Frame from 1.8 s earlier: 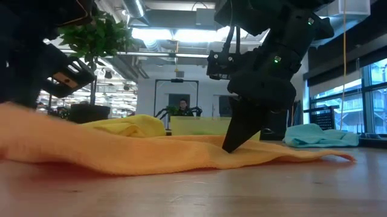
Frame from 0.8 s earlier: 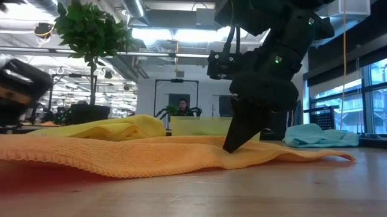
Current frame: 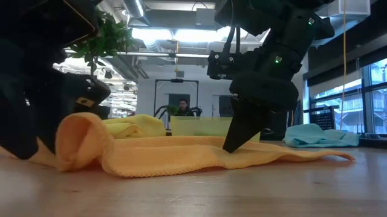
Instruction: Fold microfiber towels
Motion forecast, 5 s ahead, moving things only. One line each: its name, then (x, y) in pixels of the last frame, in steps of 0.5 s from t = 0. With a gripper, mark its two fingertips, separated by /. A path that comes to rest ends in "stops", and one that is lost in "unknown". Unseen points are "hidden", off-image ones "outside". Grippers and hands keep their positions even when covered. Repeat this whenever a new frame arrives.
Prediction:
orange microfiber towel: (160, 152) (160, 152) (160, 152) (161, 155) (163, 161) stops
robot's left gripper: (61, 156)/(26, 157) (101, 141)/(82, 145) (113, 139)/(103, 143) (38, 131)/(37, 131) outside outside (33, 131)/outside (48, 103)/(34, 100) (77, 127)/(73, 125) (97, 124)/(97, 123) (123, 103)/(125, 100)
robot's right gripper: (227, 152)/(228, 149) (227, 152)/(228, 149) (227, 152)/(228, 149) (227, 152)/(228, 149) (232, 155)/(232, 153) (233, 125)/(229, 127) (226, 120)/(226, 117) (225, 100)/(225, 100) (232, 120)/(233, 120) (222, 135)/(222, 135) (229, 139)/(229, 139)

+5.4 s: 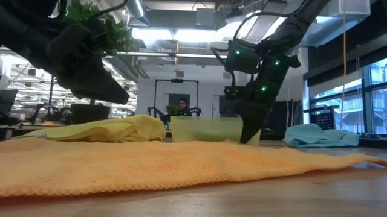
orange microfiber towel: (163, 164) (163, 164) (164, 160) (180, 160) (196, 160) (201, 161) (199, 161) (197, 162) stops
robot's left gripper: (127, 102)/(128, 99) (136, 91)/(138, 87) (146, 77)/(145, 71) (140, 76)/(139, 70) (136, 83)/(134, 78) (91, 70)/(76, 60) (35, 39)/outside outside (65, 98)/(19, 94) (28, 147)/outside (18, 160)/outside
robot's right gripper: (245, 143)/(245, 143) (221, 134)/(221, 134) (234, 144)/(234, 144) (261, 152)/(261, 152) (289, 142)/(289, 141) (287, 110)/(286, 111) (368, 104)/(344, 110) outside (346, 122)/(334, 119) (290, 126)/(290, 125) (288, 129)/(287, 129)

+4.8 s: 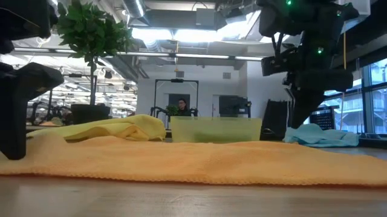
orange microfiber towel: (195, 161) (198, 162) (214, 166) (228, 167) (235, 169) (233, 170) (238, 169) (261, 165) (278, 163) (276, 162) (273, 163)
robot's left gripper: (13, 160)/outside (4, 165)/outside outside (32, 109)/outside (43, 110)/outside (55, 130)/(19, 136) (56, 129)/(21, 135) (56, 129)/(22, 136) (67, 123)/(37, 129) (72, 117)/(42, 121) (85, 115)/(59, 119)
robot's right gripper: (295, 127)/(294, 127) (295, 145)/(295, 144) (348, 155)/(348, 154) outside (250, 107)/(250, 107) (179, 118)/(179, 118) (165, 137)/(166, 138) (206, 145)/(206, 145) (232, 128)/(232, 128) (255, 95)/(255, 95) (275, 165)/(274, 165)

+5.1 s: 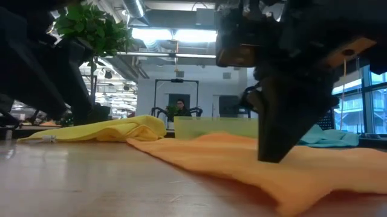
orange microfiber towel: (272, 163) (242, 155) (241, 156) (240, 156) (240, 156) (239, 156) (240, 156) (231, 158) (207, 164) (196, 164) (188, 162)
robot's left gripper: (87, 111)/(60, 114) (101, 95)/(60, 102) (141, 118)/(110, 153) (162, 119)/(135, 158) (129, 123)/(95, 167) (155, 144)/(122, 180) (162, 145)/(131, 180) (139, 172)/(136, 175) (64, 207)/(64, 207) (7, 139)/(7, 139) outside
robot's right gripper: (268, 171)/(267, 171) (184, 135)/(184, 135) (194, 143)/(194, 143) (197, 146)/(198, 146) (199, 147)/(199, 147) (200, 146)/(200, 147) (200, 146)/(200, 147) (200, 146)/(200, 147) (241, 137)/(236, 138) outside/(369, 139) outside

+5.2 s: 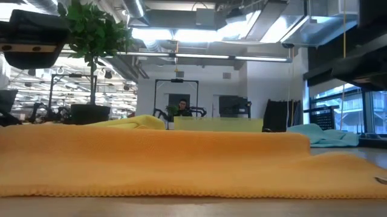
orange microfiber towel: (184, 162) (184, 163) (184, 168) (185, 158) (195, 111) (192, 115) (189, 115) (186, 129) (184, 141) (183, 144) (180, 147)
robot's left gripper: outside outside outside outside outside (59, 65)/(59, 65) (96, 25)/(96, 25) (108, 84)/(108, 84) (109, 107)/(109, 107) (123, 110)/(123, 110) (125, 111)/(124, 111)
robot's right gripper: outside outside outside outside (375, 16)/(374, 17) (309, 78)/(308, 78) (291, 53)/(291, 53) (290, 102)/(290, 102) (275, 117)/(275, 117) (270, 118)/(270, 118) (276, 122)/(279, 120)

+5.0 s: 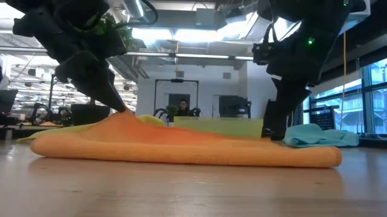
orange microfiber towel: (180, 147) (184, 151) (184, 150) (183, 150) (183, 150) (180, 148) (179, 148) (182, 148) (181, 148) (187, 149) (193, 149)
robot's left gripper: (125, 111)/(124, 111) (129, 110)/(129, 111) (117, 90)/(112, 89) (110, 106)/(104, 107) (109, 111)/(103, 111) (105, 119)/(99, 120) (110, 119)/(106, 122) (113, 130)/(111, 133) (106, 138)/(103, 141) (89, 138)/(80, 138) (86, 127)/(74, 127)
robot's right gripper: (276, 122)/(279, 120) (270, 122)/(273, 121) (264, 119)/(263, 118) (307, 133)/(296, 133) (333, 173)/(325, 169) (283, 155)/(285, 152) (282, 129)/(284, 127) (288, 132)/(290, 131) (276, 147)/(279, 146) (274, 149)/(274, 146) (264, 138)/(263, 134)

